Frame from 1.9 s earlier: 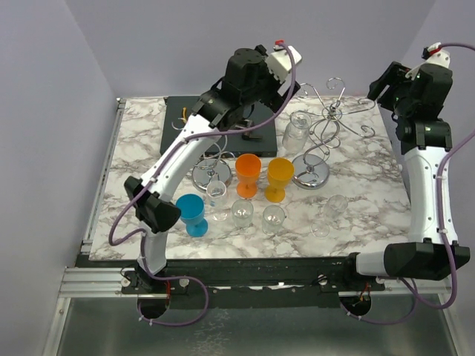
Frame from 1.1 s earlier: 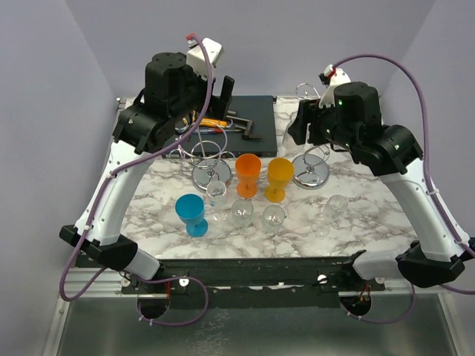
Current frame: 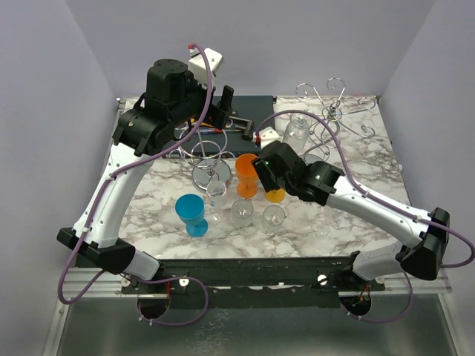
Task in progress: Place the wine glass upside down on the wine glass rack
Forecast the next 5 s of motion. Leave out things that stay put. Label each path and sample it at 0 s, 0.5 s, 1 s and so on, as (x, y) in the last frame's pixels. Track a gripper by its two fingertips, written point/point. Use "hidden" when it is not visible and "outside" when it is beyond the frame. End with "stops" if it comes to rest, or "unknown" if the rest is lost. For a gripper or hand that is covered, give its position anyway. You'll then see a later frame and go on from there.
yellow wine glass: (279, 179) (279, 179) (281, 178) (290, 165) (289, 139) (284, 122) (274, 120) (265, 125) (276, 145) (309, 176) (334, 180)
robot's left gripper: (202, 94)/(231, 109) (203, 94)/(231, 109) (204, 95)/(232, 110) (208, 97)/(234, 111) (218, 110)/(240, 125) (228, 122)/(248, 134) (245, 126)/(248, 127) (236, 102)/(236, 103) (262, 128)/(263, 129) (311, 176)/(311, 177) (338, 162)/(337, 162)
robot's right gripper: (264, 176)/(277, 169) (269, 175)/(278, 170) (271, 178)/(273, 177) (279, 164)/(279, 164) (283, 133)/(283, 133) (291, 116)/(291, 116) (279, 122)/(280, 121) (290, 147)/(316, 136) (311, 124)/(347, 122) (365, 72)/(409, 81) (341, 37)/(379, 39)

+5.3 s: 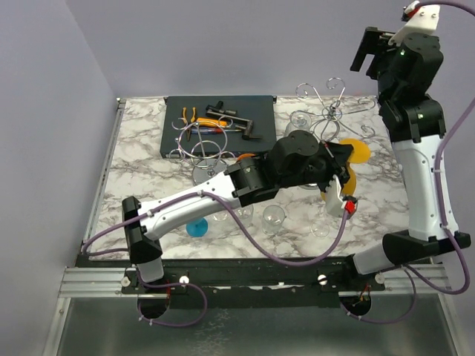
yellow wine glass: (345, 171) (345, 152) (341, 149) (327, 142) (322, 141) (320, 144) (321, 155) (316, 157) (321, 159) stops
robot's left gripper: (350, 148)/(349, 149) (350, 129)/(350, 130) (347, 126)/(346, 127) (333, 121)/(333, 122) (327, 119)/(327, 119) (322, 121)/(322, 121) (328, 135)/(328, 135) (334, 134)/(327, 146) (326, 125)/(323, 149) (281, 86)/(293, 110) (268, 80)/(282, 98)
robot's right gripper: (362, 48)/(399, 54) (378, 39)/(417, 47) (378, 42)/(417, 50) (376, 46)/(414, 55) (377, 47)/(415, 55) (377, 47)/(416, 56) (375, 49)/(414, 57) (375, 53)/(413, 60) (358, 55)/(395, 57) (340, 75)/(372, 71) (327, 94)/(353, 87)

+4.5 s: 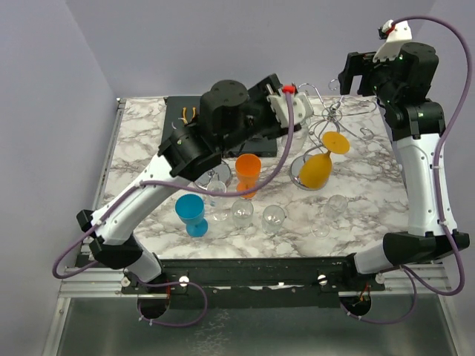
yellow wine glass: (324, 160) (325, 158) (325, 157) (325, 157) (324, 153) (322, 149) (316, 139) (310, 127) (303, 129) (308, 132) (308, 132)
chrome scroll-arm rack: (332, 134) (332, 134) (332, 134) (332, 134) (331, 133) (330, 131) (328, 126) (326, 122) (323, 121) (326, 121) (330, 122)
clear ribbed goblet: (296, 132) (296, 132) (296, 132) (296, 131) (298, 127) (300, 121) (299, 109) (299, 97) (291, 99) (297, 102) (298, 102)
robot's left gripper: (282, 87)/(294, 111) (268, 80)/(282, 98) (268, 78)/(282, 93) (272, 79)/(285, 93) (277, 85)/(289, 98) (279, 79)/(291, 93) (275, 74)/(288, 88) (259, 65)/(274, 77) (248, 62)/(265, 73) (245, 64)/(262, 75) (243, 63)/(261, 75)
robot's right gripper: (340, 75)/(373, 71) (327, 93)/(353, 87) (325, 107)/(345, 100) (324, 107)/(333, 104) (325, 107)/(333, 103) (332, 102)/(341, 100) (335, 93)/(345, 93) (334, 85)/(344, 86) (328, 85)/(339, 86) (327, 78)/(346, 79) (345, 49)/(373, 53)

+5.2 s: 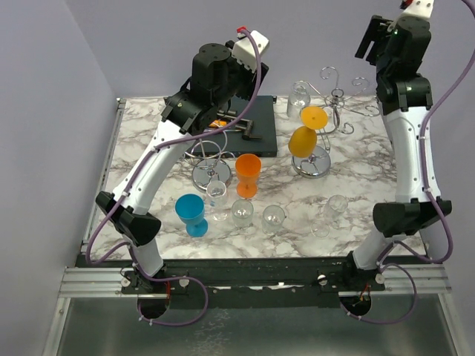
yellow wine glass: (307, 132) (305, 131) (303, 131) (300, 129) stops
robot's left gripper: (243, 65)/(260, 77) (244, 67)/(261, 79) (245, 72)/(261, 84) (244, 73)/(261, 85) (243, 74)/(260, 86) (228, 77)/(248, 91) (213, 74)/(236, 88) (197, 79)/(221, 92) (198, 88)/(222, 102) (199, 93)/(223, 106) (201, 102)/(224, 115)
robot's right gripper: (365, 40)/(392, 46) (360, 75)/(377, 82) (364, 78)/(366, 79) (376, 88)/(376, 88) (375, 88)/(390, 97) (332, 82)/(361, 85) (282, 88)/(302, 82) (251, 179)/(272, 168) (274, 211)/(289, 204) (277, 217)/(287, 212) (280, 216)/(281, 216)

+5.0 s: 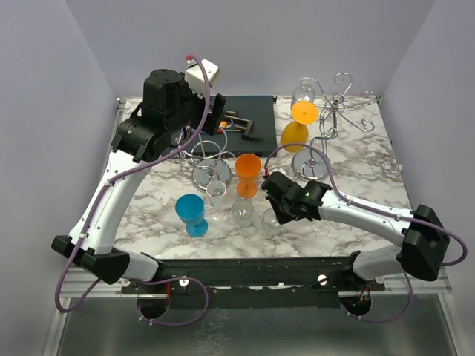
clear ribbed goblet: (272, 221) (271, 180) (266, 134) (254, 131) (250, 132) (247, 127) (241, 127) (235, 135) (233, 138) (233, 141) (250, 140)
robot's left gripper: (201, 102)/(224, 115) (210, 109)/(232, 122) (220, 117)/(238, 133) (229, 124)/(243, 139) (235, 135)/(236, 136) (229, 112)/(230, 114) (225, 102)/(226, 104) (221, 112)/(221, 114) (225, 115)/(225, 117) (226, 118)/(227, 120) (224, 100)/(230, 133)
robot's right gripper: (280, 216)/(281, 216) (279, 163)/(281, 163) (280, 127)/(282, 126) (267, 125)/(268, 124) (260, 129)/(262, 128) (255, 153)/(278, 136) (249, 143)/(271, 130) (236, 140)/(260, 131) (223, 153)/(246, 139) (224, 163)/(239, 152) (242, 166)/(259, 152)

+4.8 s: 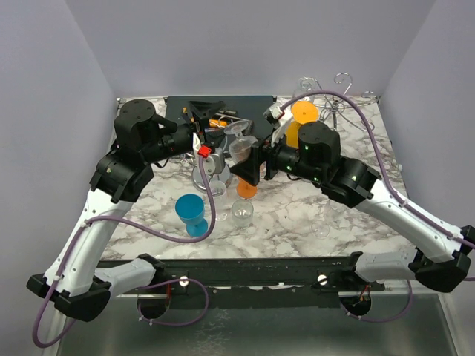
clear ribbed goblet: (242, 144) (262, 133) (298, 135) (318, 140) (323, 144) (329, 146) (337, 145) (338, 142) (334, 138) (328, 134) (326, 134)
robot's left gripper: (226, 105)/(229, 129) (224, 94)/(233, 133) (221, 81)/(239, 119) (222, 85)/(241, 121) (222, 89)/(241, 125) (224, 95)/(241, 130) (226, 100)/(242, 135) (227, 101)/(242, 136) stops
robot's right gripper: (233, 166)/(248, 153) (251, 156)/(270, 141) (296, 143)/(317, 134) (303, 151)/(324, 142) (308, 157)/(329, 151) (314, 157)/(335, 152) (320, 156)/(341, 154) (324, 149)/(344, 149) (318, 145)/(337, 142) (310, 144)/(328, 140) (308, 145)/(326, 138)

